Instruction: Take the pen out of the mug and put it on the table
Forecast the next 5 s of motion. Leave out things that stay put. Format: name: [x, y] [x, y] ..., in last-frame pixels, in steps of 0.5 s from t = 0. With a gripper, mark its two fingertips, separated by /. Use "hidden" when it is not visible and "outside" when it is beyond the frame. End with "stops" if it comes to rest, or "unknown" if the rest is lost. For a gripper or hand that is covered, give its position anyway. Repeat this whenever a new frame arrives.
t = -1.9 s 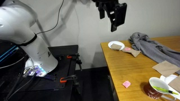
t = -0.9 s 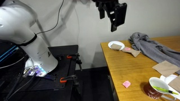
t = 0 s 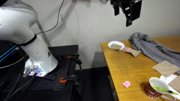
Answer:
gripper: [130, 25]/[118, 15] [143, 26]/[133, 17] [153, 36]/[147, 26] [163, 49]/[160, 38] [167, 58]/[167, 47] [168, 65]/[169, 55] [167, 75]/[170, 65] [167, 84]/[172, 74] [169, 89]/[173, 79] [170, 94]/[175, 84] [172, 96]/[176, 87]

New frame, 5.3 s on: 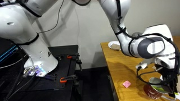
lime green pen: [165, 90] [167, 91] [171, 84] [171, 68] [157, 46] [145, 47] [133, 49] [125, 50] [125, 52] [125, 56] [126, 59]
gripper: [173, 96]/[175, 91] [177, 94]/[177, 92] outside outside [174, 41]/[172, 39] [144, 36]/[143, 35] [139, 45]/[137, 44] [133, 48]/[132, 47] [132, 50]/[130, 49] [131, 54]/[130, 53] [132, 57]/[130, 56]

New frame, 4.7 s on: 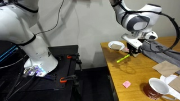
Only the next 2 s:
lime green pen: [125, 57] [126, 60] [126, 63] [127, 67] [128, 68]
gripper: [131, 55]/[130, 54] [132, 58]/[131, 57] [132, 60]/[130, 59] [135, 61]/[130, 58] [143, 53]/[133, 48]

